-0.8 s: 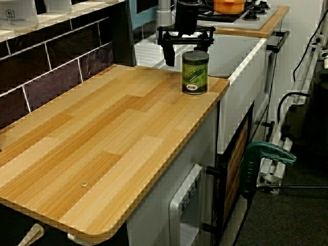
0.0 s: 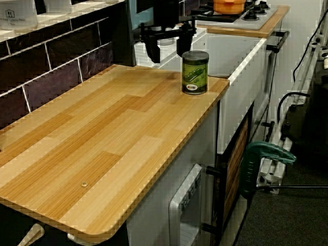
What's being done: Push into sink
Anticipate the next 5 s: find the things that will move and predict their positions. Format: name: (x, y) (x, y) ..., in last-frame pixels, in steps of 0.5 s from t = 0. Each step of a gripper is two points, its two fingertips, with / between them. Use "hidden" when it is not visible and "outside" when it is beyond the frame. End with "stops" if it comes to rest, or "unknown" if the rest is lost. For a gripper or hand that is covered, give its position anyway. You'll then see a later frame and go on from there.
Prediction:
black robot gripper: (156, 62)/(182, 56) (140, 75)/(167, 67) (124, 88)/(152, 78) (99, 107)/(132, 102) (77, 140)/(118, 137) (89, 152)/(137, 148) (130, 131)/(174, 126) (155, 114)/(195, 111) (170, 101)/(206, 100) (177, 92)/(210, 91) (179, 85)/(209, 84)

